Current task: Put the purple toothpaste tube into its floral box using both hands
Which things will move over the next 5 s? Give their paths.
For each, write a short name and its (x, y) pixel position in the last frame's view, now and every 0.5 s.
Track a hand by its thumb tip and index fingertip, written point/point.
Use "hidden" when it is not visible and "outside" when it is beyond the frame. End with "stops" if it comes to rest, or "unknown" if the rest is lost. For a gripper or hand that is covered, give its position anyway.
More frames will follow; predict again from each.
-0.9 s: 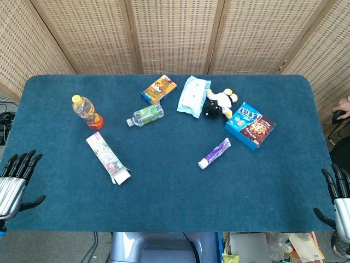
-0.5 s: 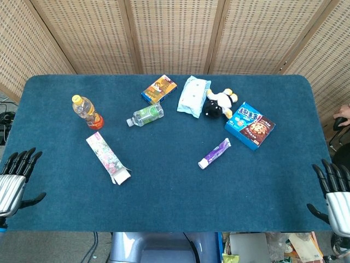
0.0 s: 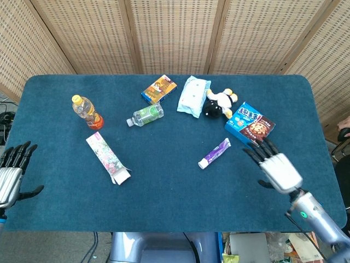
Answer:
purple toothpaste tube: (214, 153) (214, 153) (215, 154) (218, 155) (225, 155) (242, 148) (257, 148) (266, 148) (272, 148) (271, 139) (266, 117)
floral toothpaste box: (108, 158) (108, 158) (108, 158) (108, 158) (108, 158) (108, 158) (108, 158) (108, 158) (107, 159) (125, 152) (160, 136)
left robot hand: (43, 186)/(37, 145) (40, 181)/(31, 140) (39, 177)/(30, 138) (39, 177)/(30, 138) (40, 177)/(32, 138) (63, 165)/(72, 129) (90, 161)/(110, 140) (104, 163)/(129, 149) (104, 166)/(121, 158) (117, 159)/(132, 144) (159, 147)/(166, 125)
right robot hand: (259, 181)/(244, 149) (229, 168)/(212, 150) (220, 164)/(205, 150) (220, 161)/(211, 150) (225, 162)/(215, 150) (240, 156)/(232, 144) (256, 155)/(249, 143) (266, 155)/(258, 141) (271, 154)/(264, 141) (270, 146)/(262, 133) (261, 126)/(253, 116)

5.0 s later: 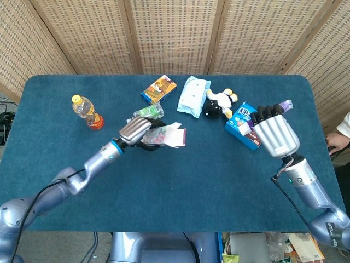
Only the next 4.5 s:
purple toothpaste tube: (266, 117) (253, 114) (241, 116) (237, 119) (243, 123) hidden hidden hidden hidden hidden
floral toothpaste box: (160, 136) (184, 138) (202, 140) (206, 141) (214, 139) (215, 138) (191, 137) (167, 148) (152, 154) (150, 155)
left robot hand: (159, 147)/(166, 125) (183, 149)/(190, 126) (205, 150)/(209, 125) (211, 151)/(214, 125) (220, 148)/(220, 121) (221, 146)/(220, 118) (188, 147)/(196, 124) (162, 156)/(173, 137) (147, 163)/(162, 145) (148, 164)/(167, 145)
right robot hand: (261, 126)/(253, 116) (263, 113)/(238, 117) (253, 111)/(225, 122) (250, 116)/(223, 127) (248, 129)/(227, 126) (265, 122)/(223, 108) (281, 128)/(267, 94) (286, 149)/(275, 114) (290, 164)/(282, 128) (292, 166)/(285, 131)

